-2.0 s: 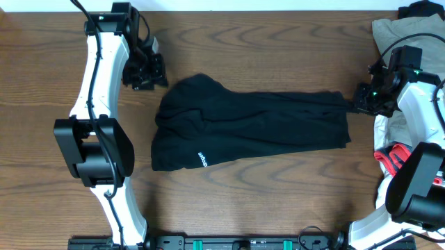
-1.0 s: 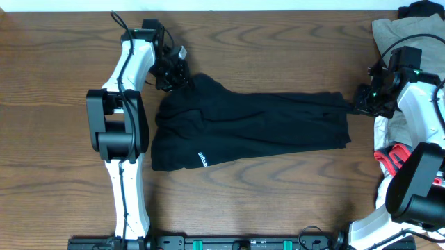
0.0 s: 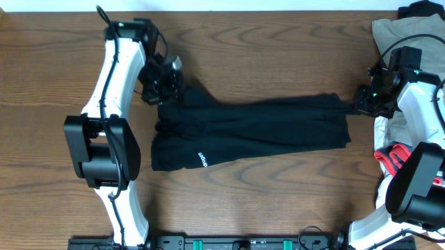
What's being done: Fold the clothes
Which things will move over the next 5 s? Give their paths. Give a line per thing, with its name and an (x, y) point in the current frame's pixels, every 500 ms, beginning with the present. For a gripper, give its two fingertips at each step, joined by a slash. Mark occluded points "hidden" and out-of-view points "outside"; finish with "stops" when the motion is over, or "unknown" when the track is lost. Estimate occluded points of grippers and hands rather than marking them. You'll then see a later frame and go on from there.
black garment with white logo: (240, 130) (248, 135) (250, 135) (250, 135) (250, 135) (250, 135) (250, 135) (250, 135) (250, 135) (250, 135) (246, 135)
robot's left gripper: (182, 108)/(183, 108) (183, 142)/(184, 142) (176, 150)/(189, 147) (182, 139)/(185, 139) (182, 107)/(185, 106) (183, 148)/(186, 147) (182, 170)/(184, 169) (178, 124)/(186, 123) (181, 126)/(191, 124) (174, 134)/(185, 132) (166, 131)/(179, 129)
robot's right gripper: (356, 108)/(357, 108) (356, 108)/(357, 109) (356, 108)/(357, 109) (355, 108)/(358, 109) (355, 108)/(358, 109) (355, 108)/(358, 109) (355, 108)/(358, 109) (355, 108)/(358, 109) (355, 108)/(358, 109) (338, 107)/(350, 109) (328, 106)/(343, 109)

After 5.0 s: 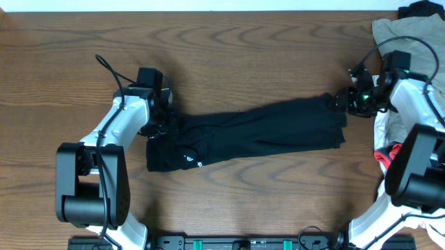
black garment with white logo: (246, 135) (246, 135) (247, 135) (248, 135) (247, 135) (245, 136) (245, 136) (245, 136) (245, 136) (227, 133) (205, 130)
robot's left gripper: (166, 131)/(179, 129) (165, 131)/(180, 129) (165, 131)/(180, 129) (165, 130)/(180, 128) (165, 130)/(179, 128) (163, 131)/(181, 128) (162, 133)/(181, 131) (139, 131)/(169, 123) (149, 146)/(176, 136) (172, 140)/(173, 139) (124, 127)/(125, 126)
robot's right gripper: (328, 106)/(343, 109) (329, 111)/(334, 112) (331, 114)/(333, 115) (343, 107)/(343, 107) (345, 116)/(354, 118) (336, 110)/(348, 111) (314, 120)/(323, 121) (313, 122)/(322, 123) (313, 122)/(322, 122) (313, 121)/(322, 122) (314, 112)/(325, 113)

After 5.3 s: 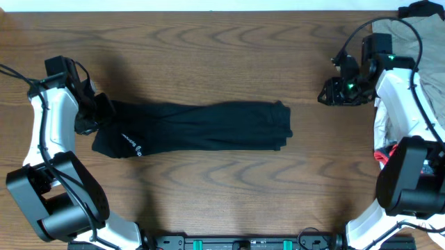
black garment with white logo: (191, 128) (207, 126) (231, 126) (238, 128) (241, 128) stops
robot's left gripper: (109, 122)/(110, 122) (155, 107)/(156, 107) (202, 105)/(206, 105) (211, 102)/(215, 101) (217, 119)/(241, 119) (191, 109)/(211, 107) (190, 132)/(209, 131) (186, 129)/(208, 128) (202, 113)/(227, 113) (226, 120)/(250, 124) (232, 120)/(255, 124)
robot's right gripper: (319, 99)/(332, 99) (320, 101)/(332, 102) (320, 102)/(332, 103) (320, 103)/(332, 104) (320, 103)/(332, 104) (319, 104)/(328, 104) (283, 104)/(293, 102) (269, 105)/(280, 101) (275, 115)/(287, 111) (290, 109)/(303, 108) (290, 109)/(303, 108)

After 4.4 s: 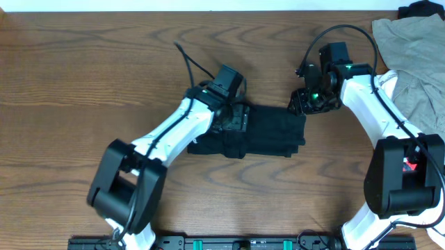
black garment with white logo: (241, 128) (242, 128) (243, 127) (244, 126) (245, 126) (234, 122) (219, 121) (214, 122) (211, 122) (208, 120) (205, 106)
robot's left gripper: (222, 120)/(246, 123) (232, 120)/(255, 124) (234, 119)/(251, 121) (237, 119)/(248, 120) (241, 120)/(242, 120) (194, 91)/(195, 90) (138, 93)/(145, 90) (111, 110)/(131, 104) (127, 114)/(148, 107) (140, 104)/(143, 103) (112, 74)/(130, 70)

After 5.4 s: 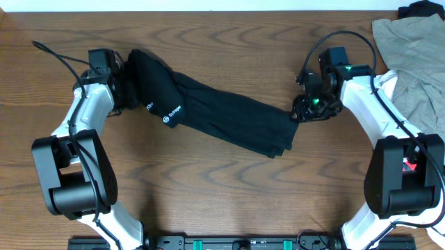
black garment with white logo: (205, 106) (205, 106) (228, 102) (246, 98) (250, 99) (250, 99) (250, 99) (249, 101) (244, 112) stops
robot's left gripper: (113, 107)/(133, 102) (115, 117)/(134, 112) (118, 123)/(137, 117) (127, 120)/(146, 114) (145, 102)/(165, 96) (147, 98)/(163, 93) (144, 100)/(160, 92) (161, 99)/(163, 98) (156, 136)/(157, 135) (150, 130)/(150, 130) (153, 147)/(154, 147)
robot's right gripper: (291, 119)/(302, 118) (271, 131)/(281, 129) (274, 133)/(285, 130) (322, 95)/(344, 96) (292, 92)/(314, 90) (294, 93)/(316, 90) (295, 95)/(318, 93) (296, 99)/(318, 96) (296, 99)/(318, 96) (262, 121)/(279, 109) (221, 143)/(231, 115)

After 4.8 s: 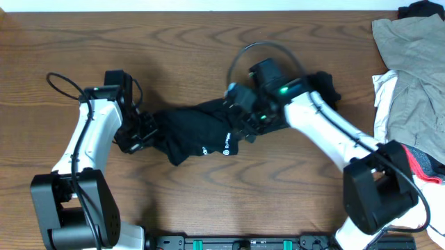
black garment with white logo: (243, 115) (243, 115) (243, 115) (243, 115) (239, 113) (238, 112) (238, 112) (238, 113) (236, 114) (233, 114) (232, 115)
robot's left gripper: (152, 144)/(153, 144) (153, 146)/(154, 146) (153, 146)/(154, 146) (153, 148)/(154, 148) (149, 134)/(150, 134) (142, 137)/(151, 131) (163, 123)/(170, 118) (160, 110)/(167, 106) (159, 113)/(166, 109) (142, 114)/(149, 110) (141, 114)/(147, 110)
robot's right gripper: (233, 135)/(247, 110) (209, 154)/(212, 125) (205, 145)/(207, 130) (208, 106)/(208, 106) (211, 68)/(211, 68) (209, 68)/(209, 68) (211, 70)/(211, 70) (211, 71)/(211, 71) (194, 110)/(194, 110) (199, 130)/(200, 126) (194, 128)/(199, 118)

